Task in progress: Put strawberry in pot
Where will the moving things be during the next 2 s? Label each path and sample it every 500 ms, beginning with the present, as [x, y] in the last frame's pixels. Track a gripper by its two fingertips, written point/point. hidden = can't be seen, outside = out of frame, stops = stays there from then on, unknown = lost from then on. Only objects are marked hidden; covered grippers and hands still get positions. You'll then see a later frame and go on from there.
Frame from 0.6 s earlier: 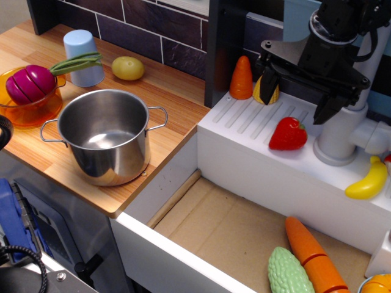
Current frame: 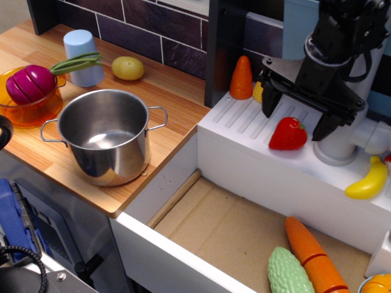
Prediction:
red toy strawberry: [288, 135] [288, 135] [288, 135] [273, 117] [232, 88]
black robot gripper: [268, 117]/[315, 140] [266, 124]/[310, 147] [265, 132]/[305, 153] [253, 123]/[292, 141] [209, 93]/[250, 114]

